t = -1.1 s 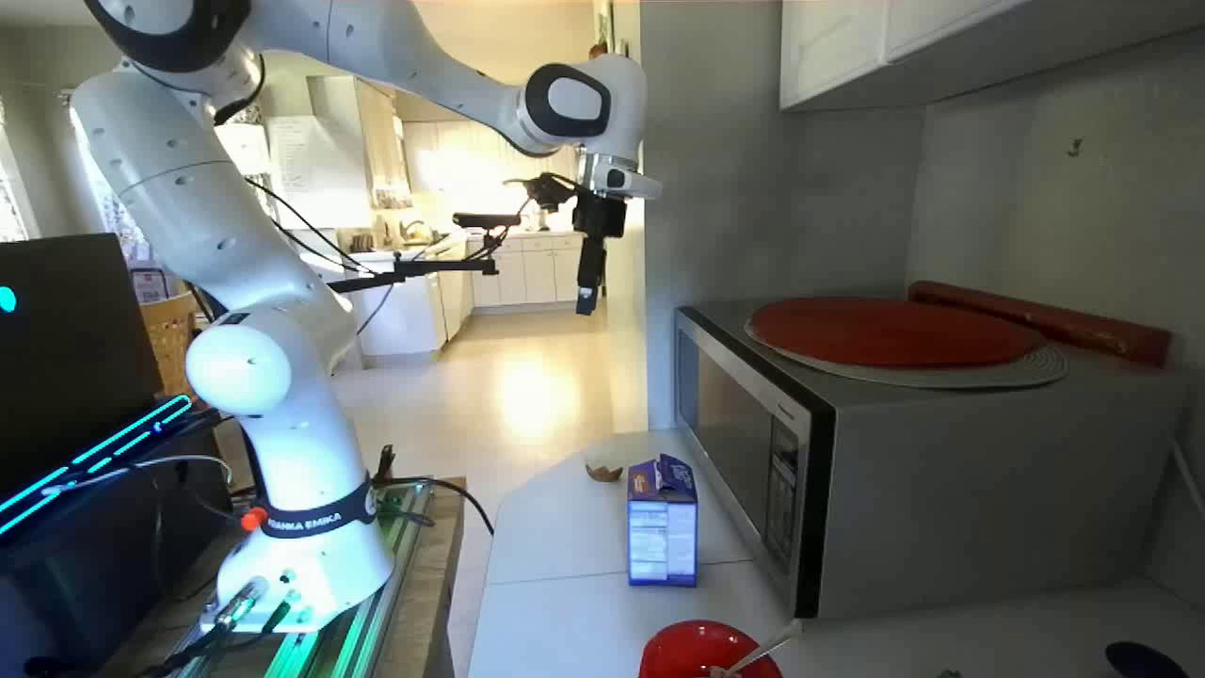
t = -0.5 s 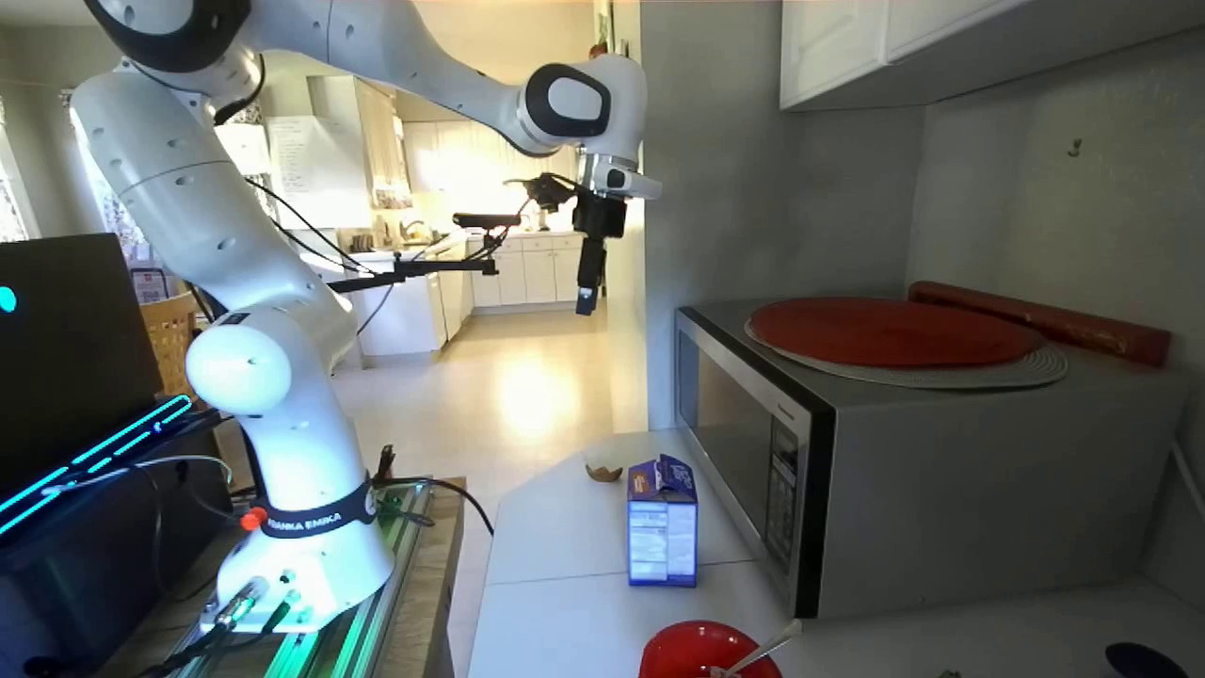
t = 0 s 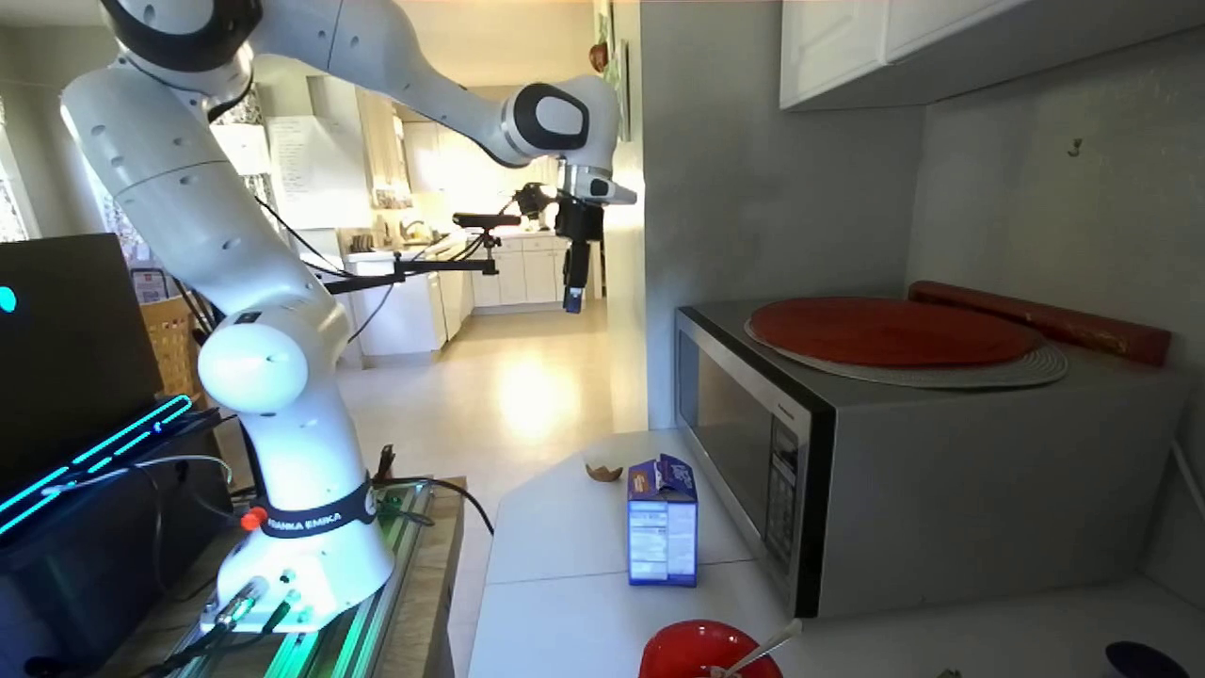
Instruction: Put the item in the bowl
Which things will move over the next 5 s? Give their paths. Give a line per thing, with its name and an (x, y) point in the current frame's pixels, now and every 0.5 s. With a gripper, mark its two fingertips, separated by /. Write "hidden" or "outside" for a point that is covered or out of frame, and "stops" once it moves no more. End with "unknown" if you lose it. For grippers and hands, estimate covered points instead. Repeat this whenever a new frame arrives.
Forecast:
gripper: (575, 313)/(572, 310) (573, 362)/(580, 354) (579, 400)/(586, 386) (580, 399)/(586, 385) (587, 408)/(593, 391) (590, 434)/(596, 414) (588, 463)/(595, 439) (587, 476)/(592, 452) (595, 478)/(600, 454) (601, 482)/(605, 463) (606, 480)/(608, 471)

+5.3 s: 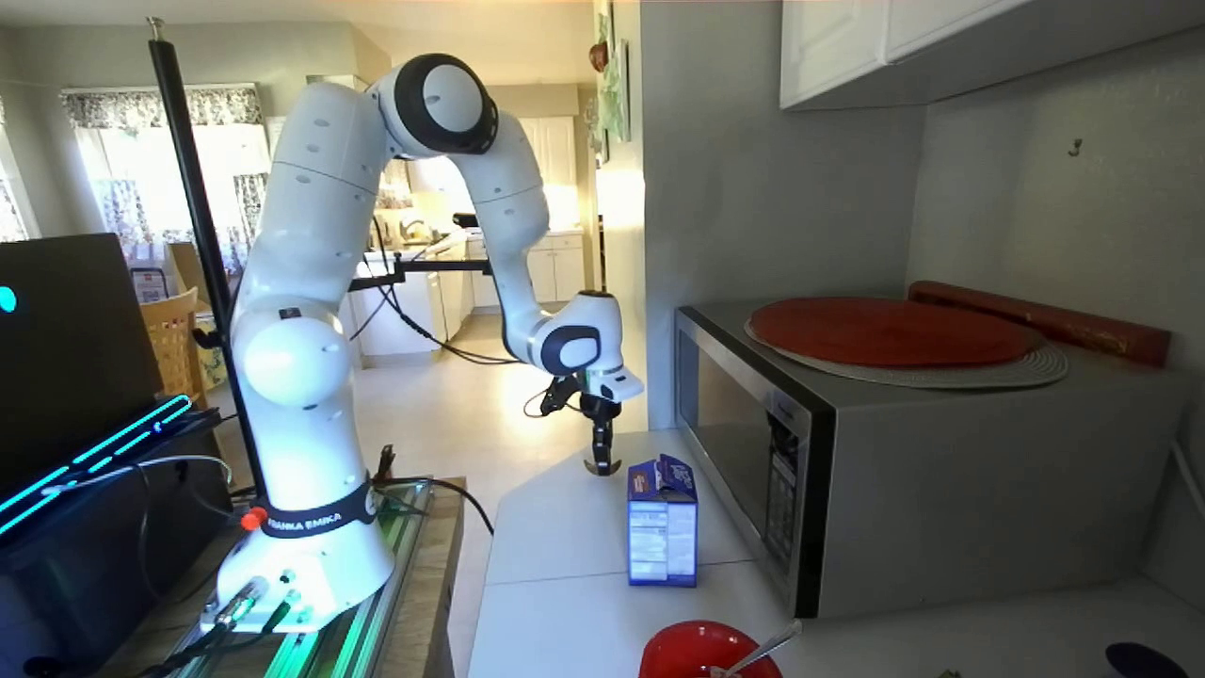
small brown curved item: (602, 467) (586, 440) (591, 394) (623, 469) (655, 544) (685, 614) hidden hidden hidden hidden hidden
gripper: (605, 474)/(606, 467) (587, 448)/(588, 443) (597, 405)/(595, 399) (608, 440)/(607, 428) (664, 541)/(664, 525) (689, 639)/(691, 621) outside/(714, 661) outside/(720, 659) (731, 652)/(736, 591) (673, 539)/(669, 489) (636, 477)/(624, 437)

